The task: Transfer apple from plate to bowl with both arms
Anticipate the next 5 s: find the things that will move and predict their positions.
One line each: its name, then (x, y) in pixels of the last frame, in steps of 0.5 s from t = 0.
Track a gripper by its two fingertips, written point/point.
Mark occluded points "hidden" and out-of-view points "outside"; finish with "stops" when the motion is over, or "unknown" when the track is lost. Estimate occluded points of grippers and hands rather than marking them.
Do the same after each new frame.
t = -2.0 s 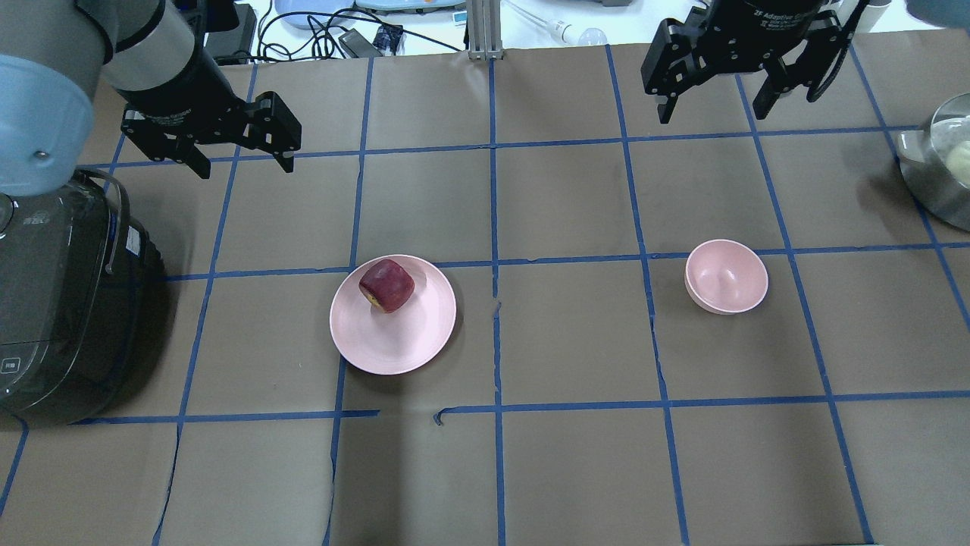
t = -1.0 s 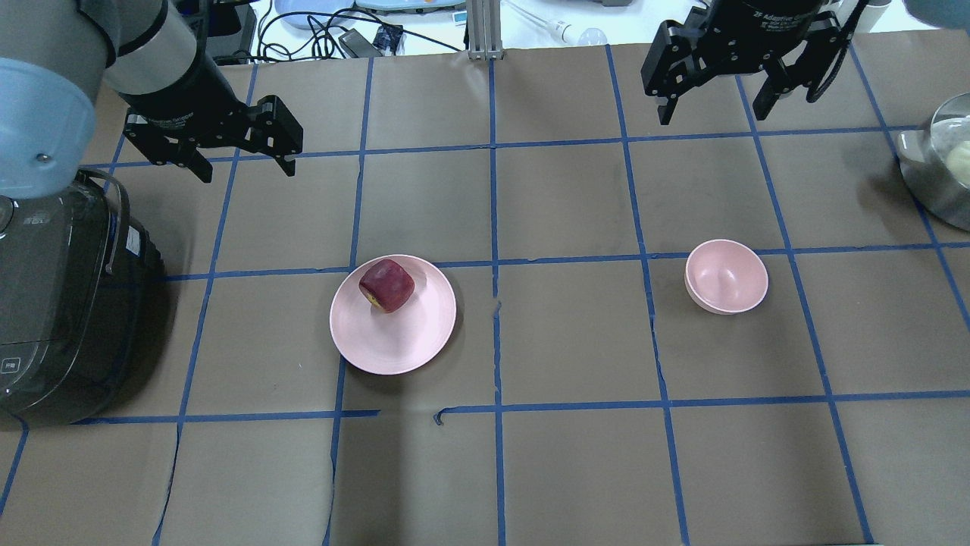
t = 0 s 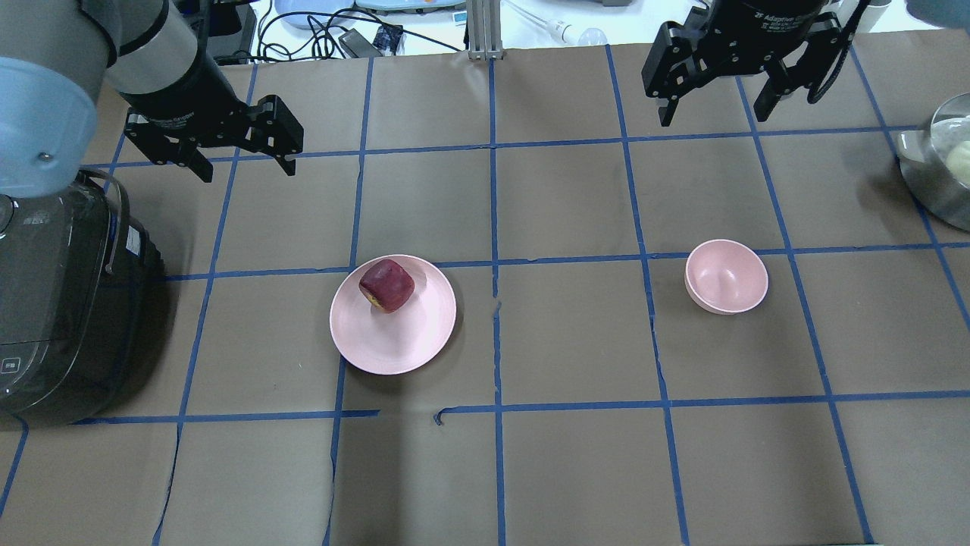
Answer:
dark red apple: (386, 285) (386, 285) (386, 285) (386, 285) (386, 285) (386, 285) (386, 285) (386, 285) (387, 285) (390, 283) (397, 262)
robot's left gripper: (214, 176)/(290, 169) (213, 175)/(290, 169) (212, 174)/(289, 168) (220, 180)/(295, 172) (230, 190)/(304, 180) (284, 234)/(344, 208) (320, 266)/(369, 233) (350, 280)/(394, 246) (365, 299)/(407, 267) (373, 299)/(407, 274) (376, 275)/(414, 257)
robot's right gripper: (666, 119)/(754, 116) (666, 120)/(754, 116) (665, 124)/(753, 121) (665, 126)/(752, 123) (670, 125)/(757, 122) (739, 116)/(825, 108) (843, 120)/(926, 110) (798, 192)/(867, 186) (741, 276)/(798, 271) (733, 288)/(782, 285) (753, 287)/(757, 287)

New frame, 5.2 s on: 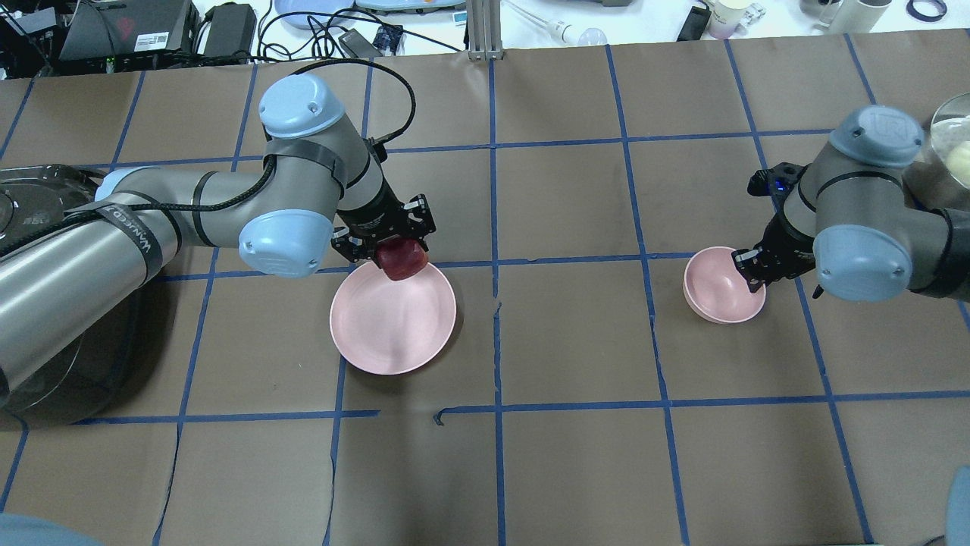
dark red apple: (400, 255) (426, 239) (456, 249) (477, 261) (485, 260) (504, 250) (532, 253) (564, 262) (568, 276) (570, 287) (570, 290)
small pink bowl: (724, 285) (642, 272) (574, 275) (570, 284) stops
robot's left gripper: (382, 264)/(422, 248) (408, 241)/(450, 231) (436, 250)/(480, 244) (457, 260)/(502, 258) (464, 259)/(508, 256) (478, 251)/(522, 241) (513, 247)/(555, 231) (540, 266)/(580, 248) (543, 281)/(582, 265) (541, 287)/(583, 270) (524, 259)/(578, 236)
robot's right gripper: (751, 286)/(755, 286) (679, 278)/(682, 278) (610, 283)/(612, 283) (603, 290)/(607, 291) (586, 274)/(636, 281) (615, 215)/(680, 221) (653, 140)/(740, 146) (652, 127)/(741, 132) (649, 121)/(734, 120) stops

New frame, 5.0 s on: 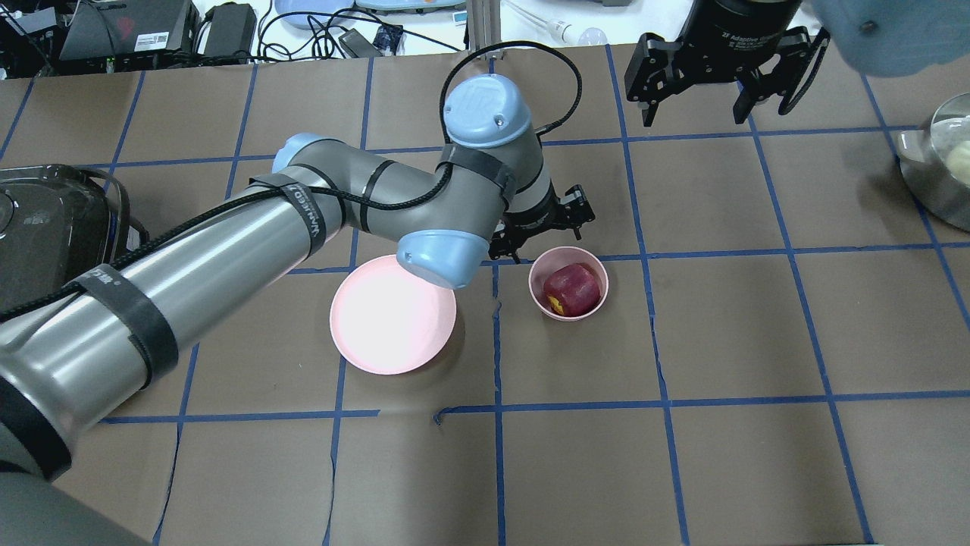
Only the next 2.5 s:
robot's left gripper: (517, 258)/(572, 235) (438, 249)/(494, 236) (291, 206)/(355, 196) (181, 155)/(259, 140) (190, 157)/(273, 150) (188, 160)/(270, 151)

